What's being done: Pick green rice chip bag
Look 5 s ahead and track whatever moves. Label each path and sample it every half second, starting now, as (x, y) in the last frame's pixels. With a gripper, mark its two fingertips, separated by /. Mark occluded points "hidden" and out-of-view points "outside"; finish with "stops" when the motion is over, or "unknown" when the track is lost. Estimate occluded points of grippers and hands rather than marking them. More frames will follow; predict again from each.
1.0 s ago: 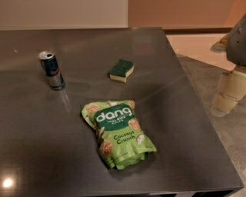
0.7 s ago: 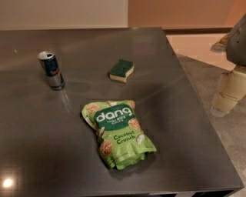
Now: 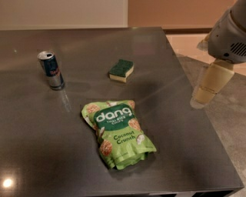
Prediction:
robot gripper with tan fingers: (196, 106)/(199, 46) (173, 100)/(186, 46) (150, 100)/(170, 49) (136, 108)/(161, 61) (125, 115)/(156, 72) (118, 119)/(154, 79) (112, 124)/(153, 86) (106, 128)/(149, 93) (96, 132)/(141, 98) (98, 133)/(131, 109) (103, 132)/(127, 114)

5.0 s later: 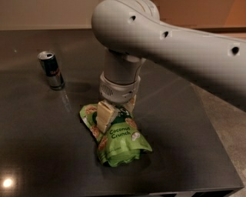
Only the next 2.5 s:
green rice chip bag: (116, 132) (115, 129) (115, 123) (115, 106) (114, 90) (114, 78)
robot gripper with tan fingers: (103, 132)/(127, 114) (106, 128)/(125, 113) (110, 121)/(123, 109) (111, 104)/(123, 93) (113, 88)/(123, 77) (114, 77)/(123, 67)

